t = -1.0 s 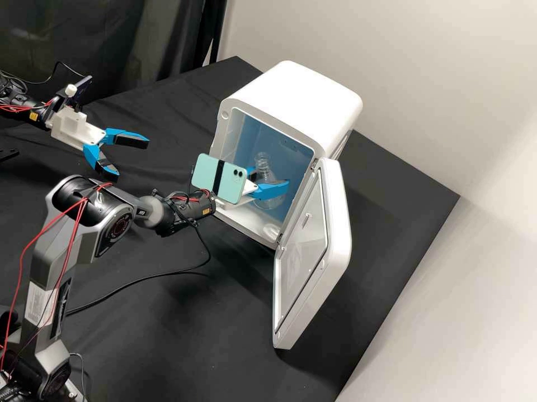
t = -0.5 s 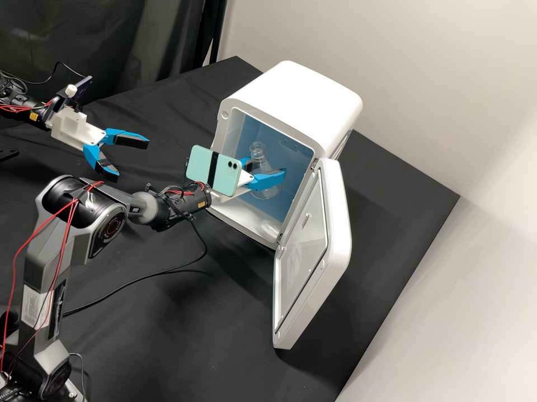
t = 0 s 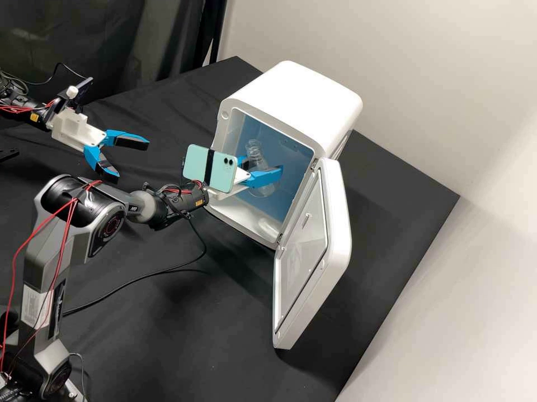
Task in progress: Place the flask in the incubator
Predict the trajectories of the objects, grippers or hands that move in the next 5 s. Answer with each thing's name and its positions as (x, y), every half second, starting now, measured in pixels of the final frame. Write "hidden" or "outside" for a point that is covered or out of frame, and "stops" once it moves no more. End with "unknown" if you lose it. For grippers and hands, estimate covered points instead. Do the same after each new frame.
clear conical flask: (259, 171) (253, 178) (253, 181) (251, 184) (248, 186) (253, 183) (256, 179) (258, 180) (261, 181) (264, 184) (264, 189)
robot's right gripper: (269, 178) (263, 186) (262, 190) (261, 193) (257, 192) (264, 187) (265, 185) (270, 187) (271, 190) (274, 190) (273, 200)

